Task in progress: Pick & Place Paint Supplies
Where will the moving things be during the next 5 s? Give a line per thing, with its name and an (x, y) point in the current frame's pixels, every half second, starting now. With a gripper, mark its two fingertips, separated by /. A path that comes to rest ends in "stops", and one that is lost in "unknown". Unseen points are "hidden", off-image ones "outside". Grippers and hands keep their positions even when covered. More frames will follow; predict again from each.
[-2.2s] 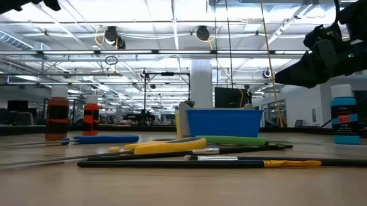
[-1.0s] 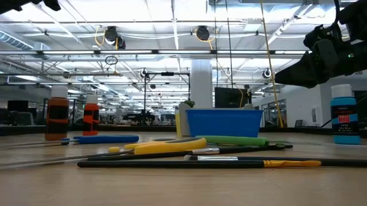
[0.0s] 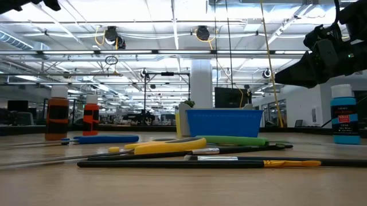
robot's right gripper: (279, 95)/(278, 97) (279, 95)/(278, 97) (279, 95)/(278, 96) (279, 96)/(278, 95) (274, 63)/(273, 70) outside (317, 47)/(303, 57) (339, 86)/(326, 89) (343, 99)/(331, 100) stops

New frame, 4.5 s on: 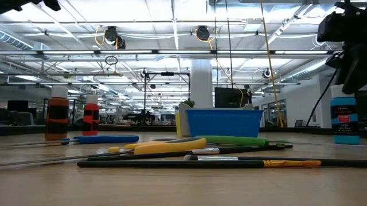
blue paint bottle: (345, 115) (345, 115) (341, 115) (335, 115) stops
green-handled scissors: (252, 141) (252, 141) (252, 141) (252, 141) (252, 141) (253, 141) (253, 140) (248, 137) (232, 86) (217, 58) (204, 65)
yellow-handled scissors: (132, 150) (132, 150) (132, 150) (132, 150) (132, 150) (132, 150) (132, 150) (123, 151) (118, 151) stops
thin black paintbrush with gold ferrule: (241, 148) (241, 148) (241, 148) (241, 148) (241, 148) (240, 148) (240, 148) (232, 149) (227, 149) stops
robot's right gripper: (343, 100)/(337, 101) (344, 99)/(334, 101) (331, 80)/(318, 85) (323, 64)/(309, 72) (311, 34)/(283, 51) (314, 153)/(293, 146) (314, 168)/(301, 162) (297, 163)/(295, 162) (277, 103)/(275, 103) (236, 68)/(235, 68) (220, 79)/(220, 79)

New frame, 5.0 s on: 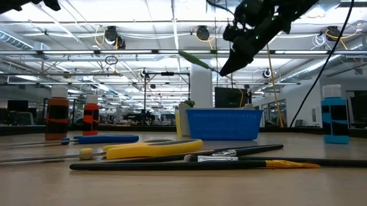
large black paintbrush with gold ferrule: (195, 165) (195, 165) (195, 165) (195, 165) (195, 165) (195, 165) (195, 165) (195, 168) (201, 174) (208, 183) (215, 193)
thin black paintbrush with gold ferrule: (227, 149) (227, 149) (227, 149) (227, 149) (227, 149) (227, 149) (227, 149) (216, 148) stops
robot's right gripper: (220, 79)/(220, 79) (225, 108)/(225, 108) (231, 115)/(231, 115) (226, 111)/(227, 110) (214, 70)/(212, 72) (220, 54)/(209, 61) (255, 159)/(237, 152) (243, 146)/(229, 140) (247, 114)/(247, 114) (244, 119)/(244, 119) (271, 133)/(271, 133)

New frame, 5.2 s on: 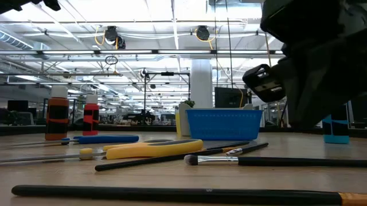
slim black paintbrush with gold ferrule: (173, 157) (173, 157) (173, 157) (173, 157) (173, 157) (173, 157) (175, 157) (177, 156) (179, 156) (183, 157) (187, 158)
thin black paintbrush with gold ferrule: (213, 148) (213, 148) (213, 148) (213, 148) (213, 148) (213, 148) (210, 147) (205, 147) (201, 147) hidden hidden
robot's left gripper: outside outside outside outside (157, 6)/(157, 4) (228, 88)/(228, 88) (232, 106)/(232, 106) (241, 148)/(241, 148) (222, 141)/(222, 141) (229, 120)/(229, 120) (226, 131)/(226, 131)
robot's right gripper: (284, 144)/(284, 144) (237, 117)/(237, 117) (250, 43)/(250, 43) (270, 23)/(270, 23) (265, 24)/(265, 24) (263, 37)/(263, 37) stops

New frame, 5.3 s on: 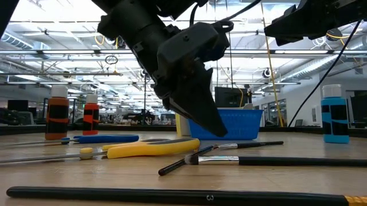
round-tipped black brush with silver ferrule: (278, 161) (278, 161) (278, 161) (278, 161) (278, 161) (278, 161) (278, 161) (278, 161) (283, 162) (287, 163) (288, 163)
small black brush with silver ferrule: (247, 145) (247, 145) (259, 147) (269, 148) (275, 148) (277, 148) (278, 147) (271, 146) (236, 149) (216, 152) (216, 152)
robot's left gripper: (225, 131)/(225, 131) (225, 130)/(225, 130) (225, 139)/(225, 139) (228, 145)/(228, 145) (298, 120)/(299, 120) (245, 154)/(245, 154) (277, 113)/(278, 113) (267, 142)/(267, 142) (218, 151)/(218, 151) (191, 127)/(191, 127) (185, 133)/(185, 133)
robot's right gripper: (263, 37)/(263, 37) (263, 37)/(263, 37) (263, 38)/(263, 38) (266, 52)/(265, 52) (263, 45)/(262, 45) stops

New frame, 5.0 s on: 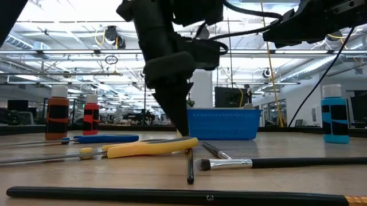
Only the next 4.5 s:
yellow-handled scissors: (116, 150) (116, 150) (116, 150) (115, 150) (103, 149) (106, 148) (107, 146) (96, 143) (90, 141) (87, 140)
small black brush with silver ferrule: (216, 152) (216, 152) (213, 152) (208, 151) (206, 151) (206, 151) (215, 151) (230, 152) (235, 152) (234, 153)
slim black paintbrush with gold ferrule: (190, 163) (190, 163) (180, 161) (173, 161) (172, 161) (172, 161) (173, 160) stops
thin black paintbrush with gold ferrule: hidden hidden (204, 145) (202, 145) (185, 145) (186, 144) (204, 144) (222, 145) (237, 145) (250, 144)
blue-handled scissors: (86, 140) (86, 140) (86, 140) (86, 140) (86, 140) (86, 140) (82, 140) (76, 139) (73, 139) (72, 138)
robot's left gripper: (185, 133)/(185, 133) (186, 132)/(186, 132) (202, 143)/(202, 144) (195, 128)/(195, 128) (140, 148)/(140, 148) (150, 150)/(150, 150) (142, 175)/(142, 176) (128, 166)/(128, 166) (186, 92)/(186, 92) (202, 148)/(203, 148)
robot's right gripper: (262, 43)/(262, 43) (262, 43)/(262, 43) (262, 43)/(262, 43) (262, 43)/(262, 43) (262, 43)/(262, 43) (262, 43)/(262, 43) (256, 58)/(255, 59) (252, 64)/(248, 65) stops

